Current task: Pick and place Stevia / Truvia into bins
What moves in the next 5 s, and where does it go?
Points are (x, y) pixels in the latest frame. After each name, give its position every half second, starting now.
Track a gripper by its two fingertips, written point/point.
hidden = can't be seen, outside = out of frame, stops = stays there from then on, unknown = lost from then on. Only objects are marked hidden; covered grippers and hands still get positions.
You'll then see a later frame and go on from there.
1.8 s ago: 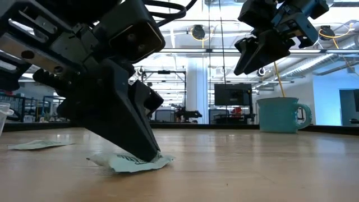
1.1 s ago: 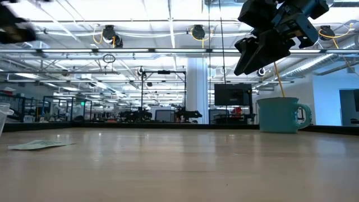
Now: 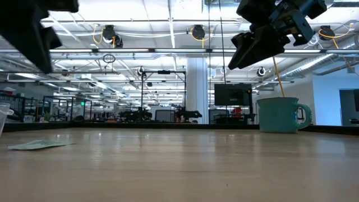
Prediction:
flat pale green sweetener packet: (40, 145) (40, 145) (40, 145) (40, 145) (41, 145) (45, 146) (49, 139) (52, 121) hidden hidden hidden
robot's left gripper: (43, 73)/(38, 68) (49, 117)/(41, 115) (52, 133)/(44, 131) (67, 133)/(61, 132) (63, 135)/(47, 131) (55, 145)/(35, 144) (53, 145)/(51, 145) (54, 121)/(54, 121) outside outside (8, 70)/outside
robot's right gripper: (237, 65)/(230, 66) (238, 66)/(231, 67) (238, 66)/(230, 67) (238, 66)/(230, 66) (238, 66)/(230, 66) (238, 66)/(229, 65) (235, 64)/(227, 62) (233, 61)/(224, 59) (233, 61)/(224, 59) (227, 55)/(219, 53) (222, 48)/(216, 49)

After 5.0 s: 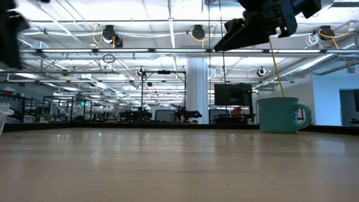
robot's left gripper: (8, 70)/outside (63, 34)/(66, 30) (90, 26)/(86, 15) (93, 31)/(88, 22) (92, 34)/(86, 24) (88, 24)/(82, 15) (90, 39)/(86, 30) (91, 41)/(88, 34) (92, 53)/(90, 47) stops
robot's right gripper: (222, 48)/(216, 49) (245, 24)/(241, 27) (263, 21)/(257, 27) (286, 17)/(279, 25) (296, 18)/(286, 26) (293, 23)/(286, 31) (288, 29)/(280, 37) (289, 26)/(281, 35) (286, 42)/(278, 50) (286, 47)/(278, 54) (286, 47)/(278, 55)

